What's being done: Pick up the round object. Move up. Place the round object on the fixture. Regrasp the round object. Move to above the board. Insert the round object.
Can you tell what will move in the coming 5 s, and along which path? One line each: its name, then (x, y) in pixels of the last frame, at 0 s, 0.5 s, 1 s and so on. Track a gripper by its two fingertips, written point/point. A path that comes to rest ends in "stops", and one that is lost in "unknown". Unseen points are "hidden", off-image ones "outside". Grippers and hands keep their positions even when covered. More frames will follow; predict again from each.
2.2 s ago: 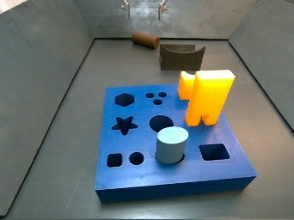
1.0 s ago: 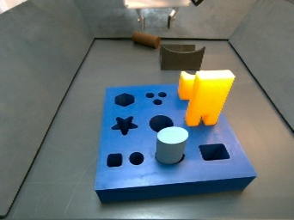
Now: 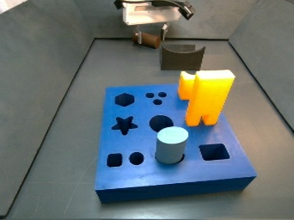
brown cylinder: (147, 39) (147, 39) (145, 40) (145, 38) (144, 34) (145, 25) (145, 12) (147, 1) (154, 0) (161, 0) (170, 0)
gripper: (162, 40)/(142, 43) (156, 41)/(137, 45) (148, 44)/(140, 46) (147, 44)/(138, 46) (146, 41)/(138, 42) (147, 29)/(138, 30) (148, 16)/(138, 18) (148, 2)/(138, 3) outside outside (177, 3)/(162, 5)

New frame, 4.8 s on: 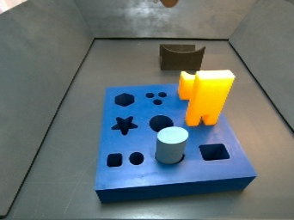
brown cylinder: (167, 0) (173, 0) (178, 0) (181, 0) (185, 0) (186, 0) (186, 13) (185, 30) (184, 45) stops
gripper: (173, 1)/(159, 2) (180, 5)/(165, 7) (190, 5)/(175, 7) (195, 6)/(181, 7) (195, 6)/(180, 7) (195, 6)/(180, 6) (192, 24)/(179, 24) (190, 45)/(178, 44) (196, 56)/(170, 54) (201, 38)/(173, 38) (205, 20)/(175, 19)

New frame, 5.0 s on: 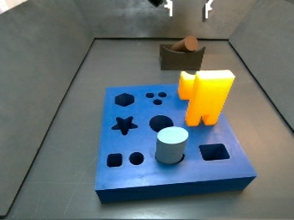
gripper: (205, 20)/(175, 19) (212, 2)/outside (212, 2)/outside (210, 3)/outside (209, 3)/outside (208, 3)/outside (208, 1)/outside outside outside outside outside

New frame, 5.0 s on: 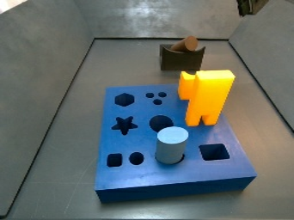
brown cylinder: (184, 45) (184, 45) (184, 45) (184, 45) hidden hidden (186, 13) (187, 0) hidden hidden hidden
gripper: outside (201, 7)/(170, 6) (196, 28)/(167, 28) (194, 44)/(167, 44) (185, 52)/(174, 52) (188, 38)/(176, 38) (191, 18)/(178, 18) outside outside outside outside

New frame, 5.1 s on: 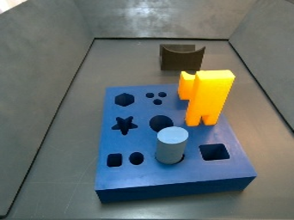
brown cylinder: hidden hidden hidden hidden hidden hidden (145, 43) (167, 76) (175, 99) (171, 103) (167, 107)
gripper: outside outside outside outside outside outside (166, 42)/(134, 39) (181, 82)/(155, 77) (186, 105)/(163, 97) (180, 105)/(159, 97) (174, 116)/(154, 108)

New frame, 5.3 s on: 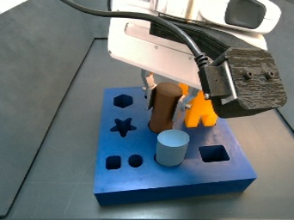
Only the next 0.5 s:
brown cylinder: (165, 109) (157, 118)
blue board with shaped holes: (170, 142) (166, 147)
light blue oval peg: (172, 148) (167, 152)
gripper: (174, 118)/(154, 110) (163, 135)/(144, 126)

